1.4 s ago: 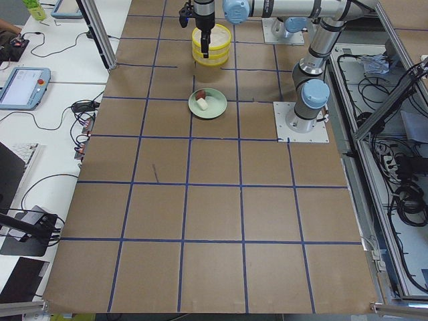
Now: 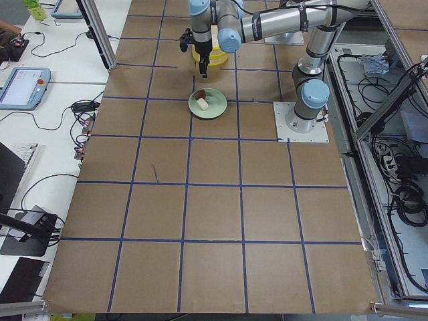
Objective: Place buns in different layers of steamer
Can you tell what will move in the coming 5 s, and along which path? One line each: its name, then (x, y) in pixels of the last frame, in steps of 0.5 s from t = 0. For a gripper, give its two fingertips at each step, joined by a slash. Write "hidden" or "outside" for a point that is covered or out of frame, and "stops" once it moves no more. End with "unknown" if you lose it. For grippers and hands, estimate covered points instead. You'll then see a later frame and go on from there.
white bun: (202, 104) (202, 104) (202, 104) (202, 104) (202, 104) (202, 104) (202, 104) (202, 102) (200, 84) (200, 68) (203, 59)
yellow steamer layer: (211, 39) (211, 39) (211, 39) (211, 38) (211, 36) (209, 28) (207, 20) (205, 13) stops
robot's left gripper: (206, 78)/(208, 65) (201, 100)/(204, 88) (198, 112)/(200, 100) (196, 112)/(198, 100) (195, 107)/(196, 94) (202, 104)/(202, 91) (205, 106)/(205, 96) (204, 102)/(204, 101) (201, 90)/(200, 89) (205, 64)/(204, 64) (209, 48)/(209, 48)
robot's right gripper: (208, 8)/outside (210, 25)/(211, 17) (211, 28)/(212, 21) (210, 29)/(211, 23) (210, 27)/(210, 26) (209, 27)/(209, 26) (205, 14)/(205, 13) (204, 1)/(203, 0) (204, 1)/(204, 0) (205, 3)/(205, 3) (205, 4)/(205, 3)

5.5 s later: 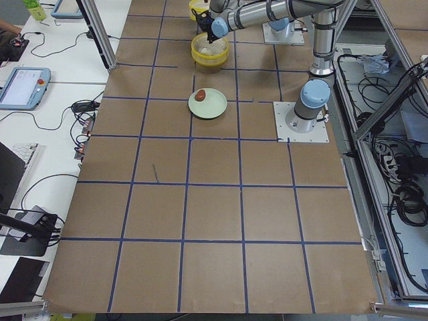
reddish-brown bun: (200, 95) (200, 95) (200, 95) (200, 95) (200, 95) (200, 95) (200, 96) (199, 95) (198, 91) (197, 77) (198, 46)
yellow steamer layer: (205, 11) (208, 16) (211, 20) (210, 25) (209, 31) (208, 36) (209, 37) (210, 38) stops
robot's left gripper: (210, 45)/(208, 41) (206, 54)/(203, 44) (195, 80)/(195, 69) (196, 97)/(196, 86) (199, 102)/(199, 91) (199, 101)/(199, 89) (201, 100)/(200, 89) (203, 98)/(202, 94) (200, 94)/(200, 93) (199, 79)/(199, 78) (200, 45)/(199, 44)
robot's right gripper: (206, 3)/(206, 3) (206, 3)/(206, 3) (205, 12)/(205, 12) (205, 22)/(205, 21) (205, 26)/(205, 25) (206, 27)/(206, 26) (207, 28)/(207, 27) (208, 28)/(208, 27) (208, 29)/(208, 28) (208, 28)/(207, 24) (200, 12)/(199, 3)

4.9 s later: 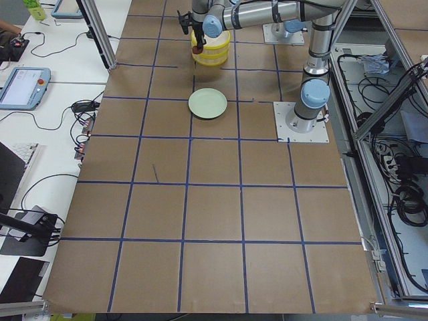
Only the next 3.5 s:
reddish-brown bun: (197, 49) (200, 36) (206, 32) (214, 35) (220, 37) stops
robot's left gripper: (199, 51)/(199, 50) (204, 31)/(203, 30) (210, 30)/(206, 23) (200, 46)/(197, 33) (195, 63)/(195, 50) (212, 60)/(210, 46) (210, 59)/(209, 45) (206, 58)/(207, 43)
robot's right gripper: (201, 18)/(200, 9) outside outside outside stops

